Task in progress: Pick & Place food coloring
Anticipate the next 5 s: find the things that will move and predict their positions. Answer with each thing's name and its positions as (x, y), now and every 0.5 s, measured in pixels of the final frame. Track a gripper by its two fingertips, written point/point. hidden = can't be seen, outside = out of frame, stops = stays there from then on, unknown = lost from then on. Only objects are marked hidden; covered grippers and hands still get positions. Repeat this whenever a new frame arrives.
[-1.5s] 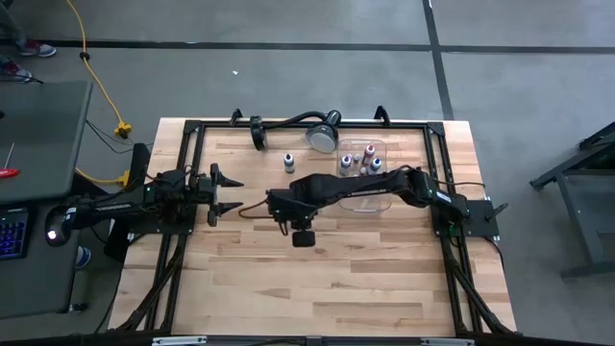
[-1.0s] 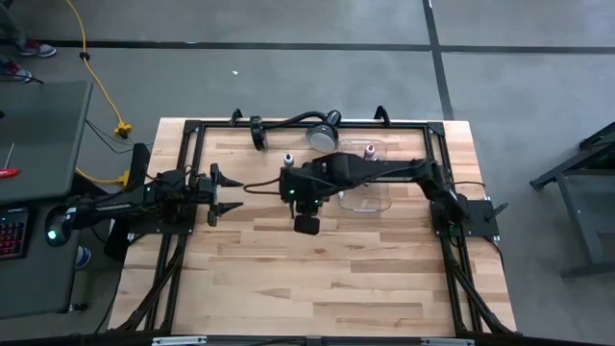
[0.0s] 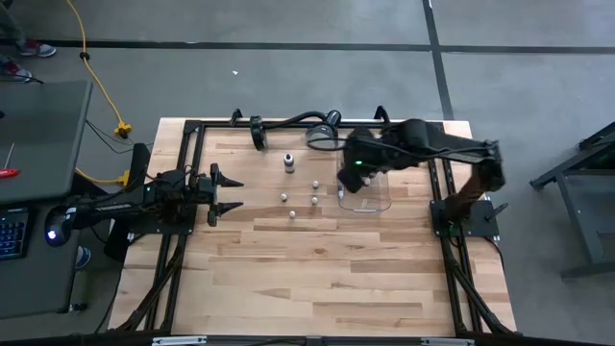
robot's right gripper: (355, 160)/(357, 157) (369, 180)/(371, 178) (364, 187)/(366, 185) (358, 189)/(360, 187) (354, 184)/(356, 183) (351, 182)/(354, 181) (348, 184)/(350, 183) (345, 186)/(351, 183) (347, 183)/(353, 179) (349, 178)/(355, 173) (338, 175)/(341, 168)

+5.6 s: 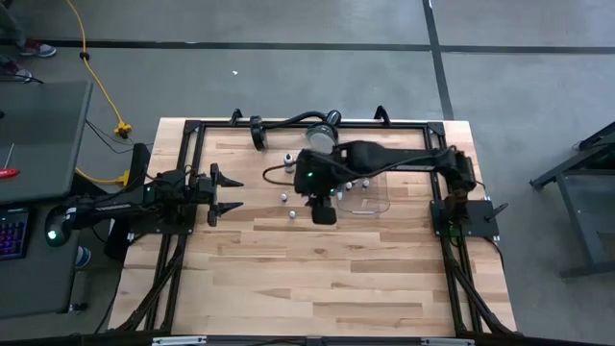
robot's right gripper: (307, 204)/(306, 196) (296, 217)/(295, 209) (294, 218)/(296, 211) (288, 213)/(292, 207) (285, 219)/(293, 209) (289, 217)/(298, 207) (288, 216)/(298, 206) (288, 219)/(298, 209) (288, 218)/(296, 210) (291, 216)/(293, 214) (294, 217)/(295, 215)

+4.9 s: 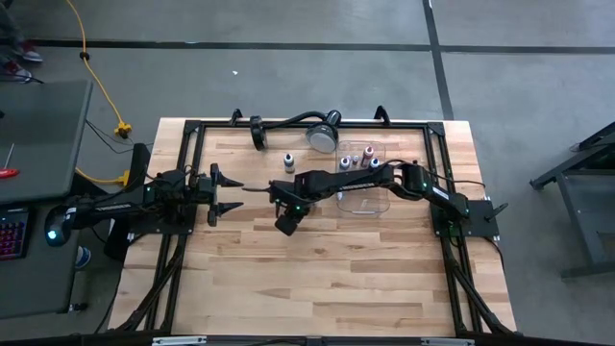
robot's right gripper: (292, 217)/(294, 216) (289, 198)/(291, 196) (320, 173)/(322, 171) (355, 167)/(357, 165) (366, 184)/(368, 183) (362, 189)/(365, 188) (358, 193)/(360, 192) (355, 190)/(357, 189) (355, 189)/(359, 187) (354, 189)/(360, 185) (352, 183)/(359, 179)

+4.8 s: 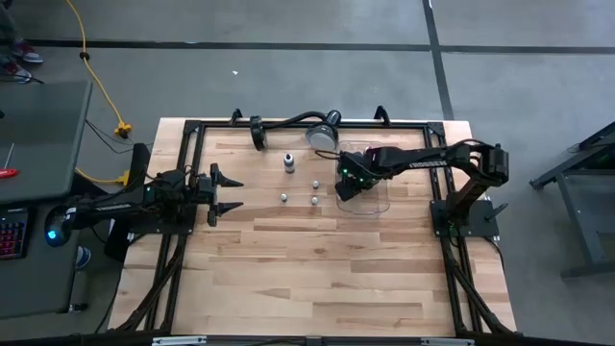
robot's right gripper: (353, 188)/(359, 184) (357, 172)/(364, 168) (345, 166)/(351, 161) (321, 164)/(325, 156) (293, 178)/(294, 169) (286, 197)/(287, 189) (287, 196)/(287, 188) (284, 197)/(283, 189) stops

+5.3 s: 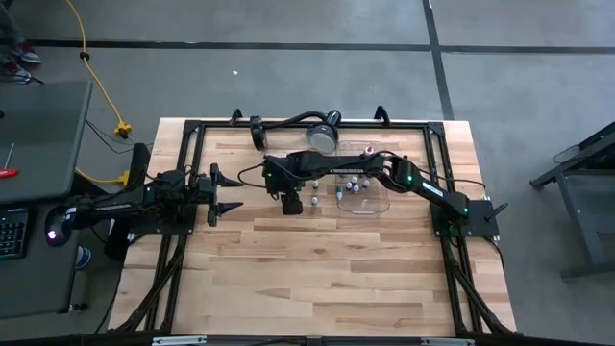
robot's right gripper: (284, 199)/(283, 189) (284, 196)/(284, 192) (280, 191)/(280, 189) (285, 168)/(285, 166) (321, 145)/(323, 142) (357, 141)/(360, 139) (365, 178)/(367, 177) (366, 190)/(369, 189) (366, 191)/(369, 190) (360, 195)/(363, 194) (363, 190)/(365, 189)

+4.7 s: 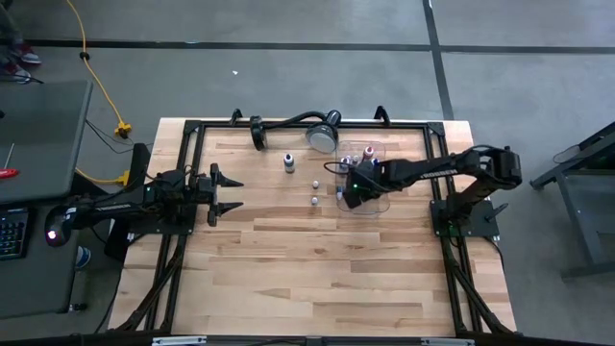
robot's right gripper: (362, 193)/(364, 192) (362, 190)/(366, 189) (362, 190)/(366, 188) (363, 191)/(367, 189) (363, 191)/(367, 189) (364, 188)/(368, 186) (366, 178)/(369, 175) (360, 170)/(366, 161) (332, 169)/(336, 155) (317, 190)/(319, 176) (315, 193)/(317, 180)

